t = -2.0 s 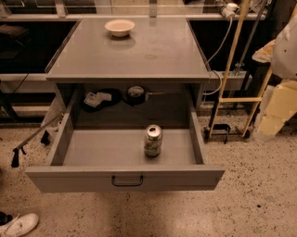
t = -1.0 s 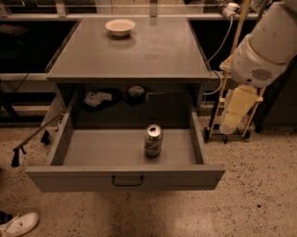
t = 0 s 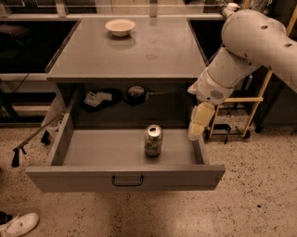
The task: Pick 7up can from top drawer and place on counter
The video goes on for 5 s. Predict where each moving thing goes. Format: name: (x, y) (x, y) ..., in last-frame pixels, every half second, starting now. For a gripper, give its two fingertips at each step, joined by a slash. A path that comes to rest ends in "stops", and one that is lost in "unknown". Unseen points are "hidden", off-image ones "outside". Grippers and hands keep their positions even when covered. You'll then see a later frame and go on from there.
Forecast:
silver and green 7up can: (153, 140) (153, 140) (153, 140) (153, 140) (153, 140) (153, 140) (153, 140) (152, 138) (154, 130) (157, 113) (160, 83)
robot gripper with yellow fingers: (193, 138)/(188, 90) (174, 138)/(172, 97) (161, 135)/(161, 99) (163, 148)/(162, 111) (160, 153)/(160, 116) (157, 155)/(155, 119) (155, 155)/(152, 123) (151, 149)/(151, 130) (153, 139)/(153, 124) (156, 121)/(156, 105) (157, 91)/(157, 75)

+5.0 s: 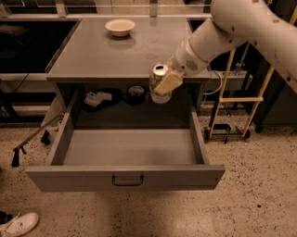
silver and green 7up can: (160, 83) (147, 62) (134, 50) (132, 46) (131, 46) (131, 49) (130, 51) (130, 52) stops
robot gripper with yellow fingers: (157, 91)/(157, 75) (143, 69)/(144, 55) (129, 56)/(131, 44) (125, 51)/(129, 40) (124, 52)/(128, 41) (124, 54)/(128, 43) (124, 56)/(128, 45) (123, 58)/(127, 45) (121, 61)/(126, 41) (120, 61)/(126, 38) (123, 56)/(129, 37)

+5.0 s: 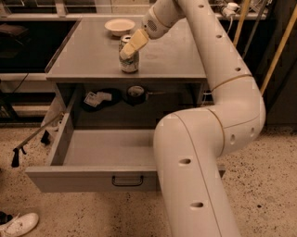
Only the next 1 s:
robot gripper with yellow fingers: (123, 56)/(129, 37) (124, 39)/(132, 23) outside

